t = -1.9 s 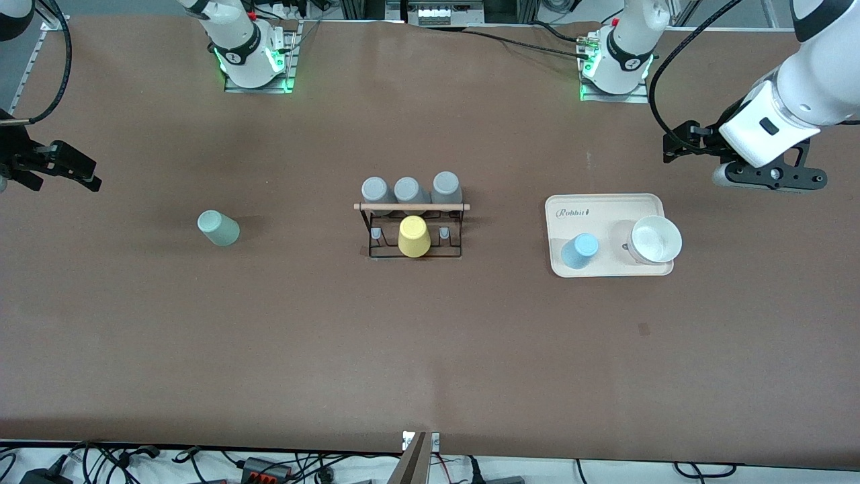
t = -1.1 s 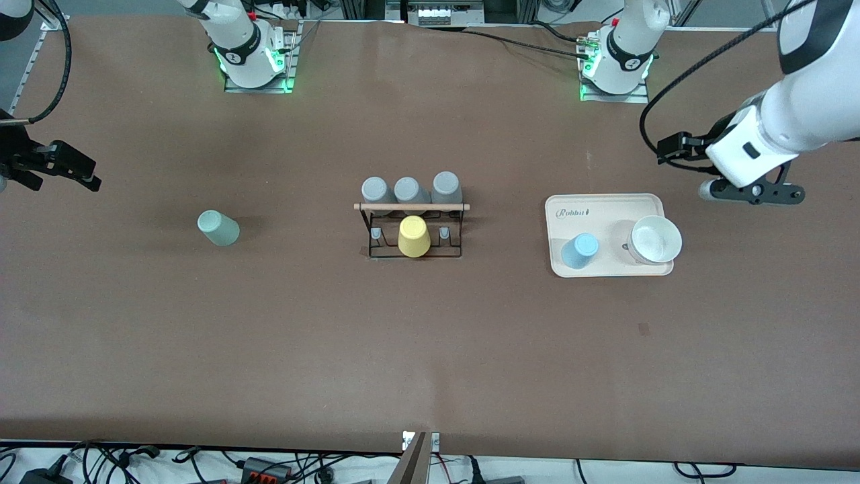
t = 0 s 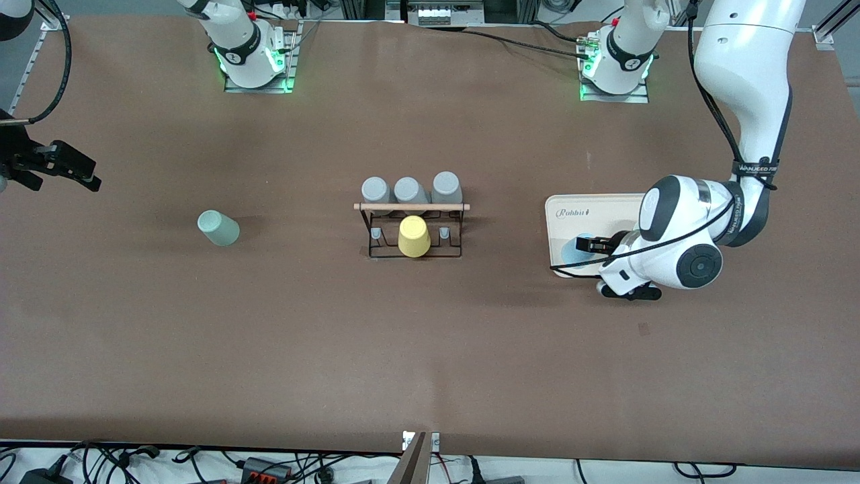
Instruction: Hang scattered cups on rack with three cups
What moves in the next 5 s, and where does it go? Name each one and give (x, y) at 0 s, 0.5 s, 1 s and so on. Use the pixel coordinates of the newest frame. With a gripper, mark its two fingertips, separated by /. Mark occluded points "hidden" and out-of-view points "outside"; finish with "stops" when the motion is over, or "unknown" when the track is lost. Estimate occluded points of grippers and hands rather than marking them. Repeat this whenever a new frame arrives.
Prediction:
light blue cup: (580, 250) (580, 250) (581, 250) (582, 251) (534, 244) (481, 236) (452, 234) (445, 237) stops
robot's left gripper: (582, 242)/(618, 244) (571, 242)/(606, 245) (570, 243)/(597, 245) (574, 244)/(598, 246) (531, 241)/(556, 242) (475, 227)/(500, 223) (438, 227)/(463, 221) (440, 231)/(465, 226) (450, 246)/(487, 238) (561, 234)/(607, 223) (614, 178)/(663, 164)
robot's right gripper: (42, 186)/(95, 187) (42, 186)/(95, 187) (42, 186)/(95, 187) (42, 186)/(95, 187) (42, 186)/(95, 187) (42, 186)/(95, 187) (44, 183)/(97, 185) (46, 181)/(99, 182) (56, 189)/(108, 190) (87, 202)/(135, 202) (119, 218)/(162, 218)

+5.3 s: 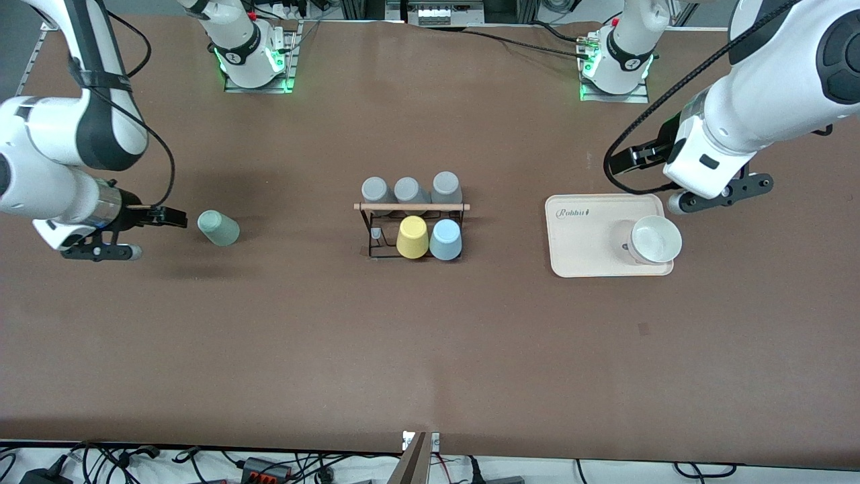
mint green cup: (219, 229) (219, 229) (219, 229) (219, 229) (219, 229) (215, 230) (239, 248) (293, 251) (323, 248) (353, 244) (376, 242)
robot's left gripper: (616, 169)/(665, 156) (640, 155)/(688, 147) (659, 158)/(711, 157) (674, 161)/(726, 158) (671, 160)/(724, 157) (672, 160)/(724, 156) (675, 152)/(727, 148) stops
robot's right gripper: (143, 222)/(183, 223) (175, 224)/(211, 225) (183, 227)/(218, 228) (192, 227)/(226, 228) (197, 226)/(229, 227) (196, 226)/(220, 226) (220, 244)/(250, 237) (273, 247)/(303, 238) (325, 239)/(355, 234) (351, 235)/(380, 230) (354, 235)/(382, 231)

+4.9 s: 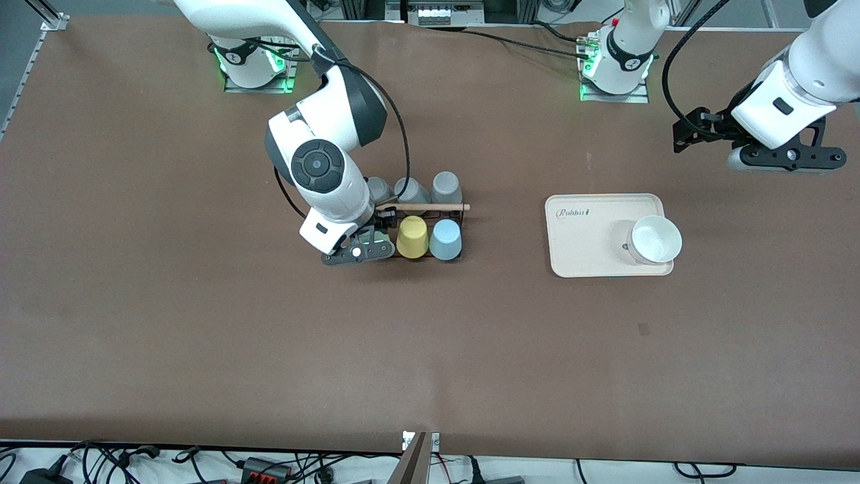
robot's right gripper: (354, 235)/(382, 230) (357, 235)/(384, 231) (362, 234)/(389, 229) (348, 239)/(389, 233) (246, 268)/(293, 265) (132, 265)/(183, 267) (28, 248)/(82, 254) (20, 236)/(77, 238) (44, 209)/(97, 209) (50, 182)/(102, 182) (47, 178)/(99, 179)

